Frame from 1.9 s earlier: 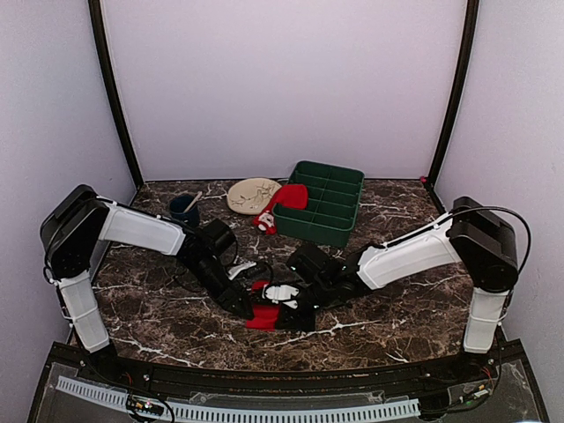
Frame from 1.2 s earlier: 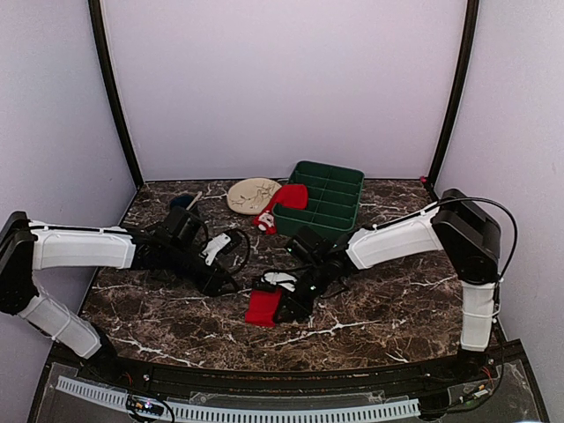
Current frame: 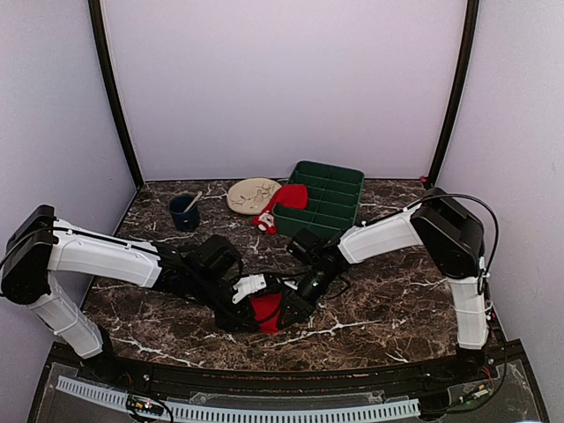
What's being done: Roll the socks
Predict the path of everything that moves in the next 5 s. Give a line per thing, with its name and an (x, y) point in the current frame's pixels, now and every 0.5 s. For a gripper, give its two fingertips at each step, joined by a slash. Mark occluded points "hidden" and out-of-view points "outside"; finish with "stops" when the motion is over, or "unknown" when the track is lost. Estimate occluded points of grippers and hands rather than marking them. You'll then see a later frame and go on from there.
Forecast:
robot's left gripper: (254, 314)/(258, 329) (258, 313)/(261, 330) (259, 319)/(261, 331) (261, 326)/(262, 329) (261, 325)/(262, 327) (261, 324)/(261, 326) (263, 325)/(264, 326) stops
robot's right gripper: (279, 327)/(279, 326) (279, 328)/(280, 327) (280, 328)/(280, 328) (281, 328)/(281, 328) (282, 325)/(283, 324) (289, 320)/(290, 319) (298, 315)/(301, 312) (296, 320)/(299, 313) (287, 325)/(291, 314) (281, 328)/(284, 315) (280, 331)/(282, 319)

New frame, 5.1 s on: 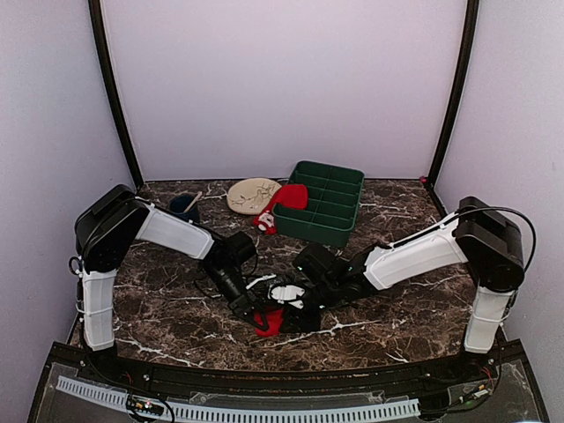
robot's left gripper: (265, 328)/(266, 329) (264, 327)/(265, 328) (255, 314)/(257, 317) (248, 305)/(252, 308) (243, 294)/(247, 300) (252, 310)/(255, 319) (259, 314)/(261, 327) (260, 312)/(262, 325) (263, 318)/(265, 329) (264, 323)/(265, 327) (264, 322)/(264, 324)

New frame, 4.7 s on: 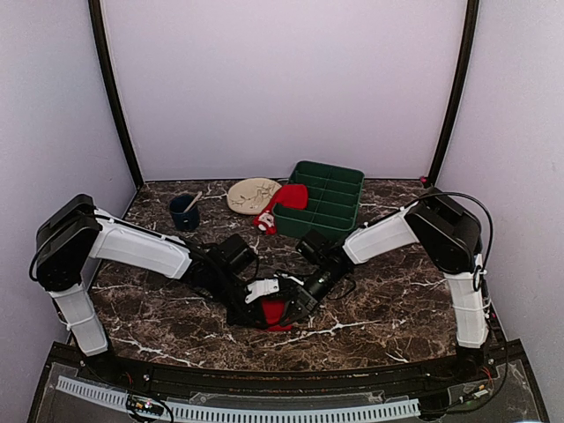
robot's left gripper: (265, 325)/(266, 328) (261, 316)/(262, 318) (266, 318)/(267, 320) (264, 329)/(264, 330) (265, 331)/(265, 331) (265, 332)/(265, 332) (265, 332)/(265, 332) (264, 332)/(265, 333) (262, 327)/(264, 328) (255, 317)/(258, 319) (249, 302)/(252, 307)
robot's right gripper: (281, 324)/(283, 324) (285, 320)/(288, 319) (294, 312)/(297, 309) (298, 304)/(301, 298) (289, 330)/(292, 317) (283, 332)/(286, 318) (283, 337)/(285, 324) (284, 335)/(284, 331) (283, 333)/(283, 331) (285, 331)/(285, 329) (288, 328)/(288, 327)

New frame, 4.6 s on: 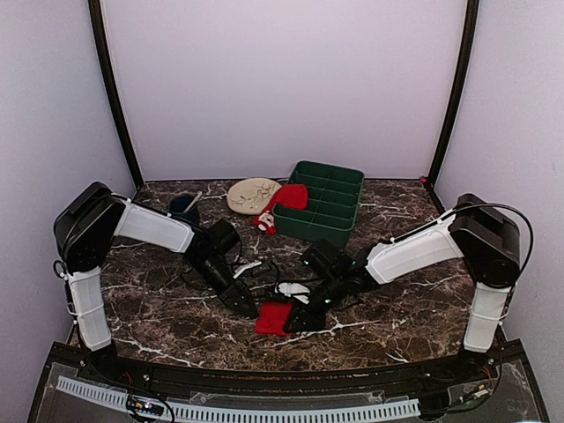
folded red sock: (274, 317) (277, 318) (279, 318) (281, 318) (283, 319) (285, 320) (286, 319) (289, 312) (294, 303) (298, 299) (296, 299)
robot's left gripper: (253, 313)/(256, 316) (250, 298)/(253, 304) (258, 310)/(260, 321) (267, 312)/(268, 325) (271, 317)/(271, 330) (273, 325)/(272, 335) (274, 327)/(274, 333) (280, 324)/(279, 330) (272, 316)/(273, 320) (273, 315)/(274, 321) (276, 309)/(278, 318)
robot's right gripper: (285, 330)/(286, 328) (289, 327)/(289, 326) (291, 327)/(292, 327) (292, 329)/(293, 329) (293, 329)/(293, 329) (294, 331)/(294, 330) (295, 332)/(297, 331) (297, 328)/(301, 323) (301, 319)/(314, 306) (302, 317)/(316, 302) (300, 320)/(312, 305)

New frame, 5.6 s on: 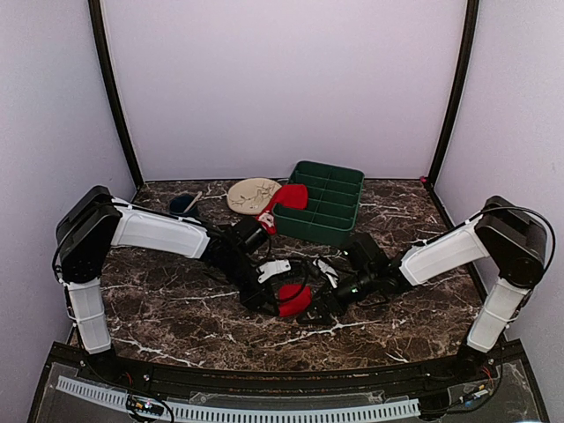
folded red sock: (293, 300) (293, 301) (293, 301) (293, 302) (293, 302) (295, 303) (297, 303) (297, 303) (298, 303) (302, 307) (307, 310)
robot's left gripper: (275, 304)/(277, 314) (276, 311)/(278, 321) (279, 310)/(281, 320) (281, 314)/(282, 318) (282, 314)/(282, 317) (281, 313)/(281, 316) (281, 312)/(281, 315) (280, 312)/(280, 315) (285, 310)/(286, 313) (288, 315)/(288, 319) (293, 318)/(293, 322)
robot's right gripper: (298, 322)/(310, 307) (298, 324)/(308, 309) (298, 324)/(308, 309) (298, 324)/(308, 309) (298, 323)/(309, 309) (299, 324)/(311, 309) (306, 327)/(317, 312) (317, 323)/(333, 308) (329, 294)/(356, 280) (344, 285)/(356, 278) (334, 309)/(346, 295)

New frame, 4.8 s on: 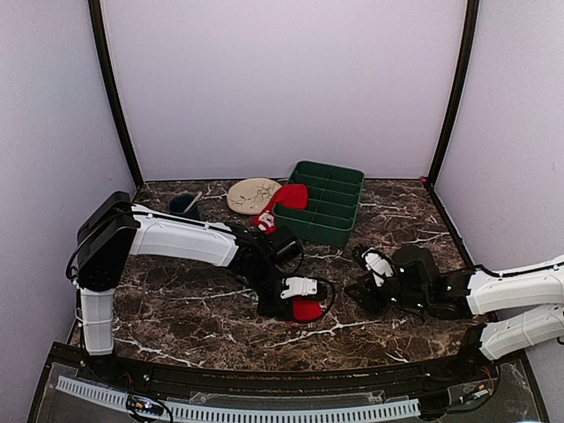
robot's left gripper: (291, 316)/(290, 320) (296, 321)/(296, 325) (292, 324)/(292, 327) (289, 326)/(289, 329) (290, 328)/(290, 330) (289, 325)/(290, 328) (286, 318)/(287, 322) (279, 304)/(281, 308) (272, 294)/(276, 299) (271, 285)/(275, 291) (289, 305)/(290, 315)
robot's right gripper: (345, 289)/(357, 281) (326, 323)/(337, 305) (309, 335)/(319, 310) (309, 337)/(313, 311) (310, 329)/(311, 307) (311, 326)/(311, 321) (310, 324)/(310, 321) (309, 323)/(309, 320) (312, 319)/(313, 317) (311, 316)/(312, 315) (312, 321)/(314, 321)

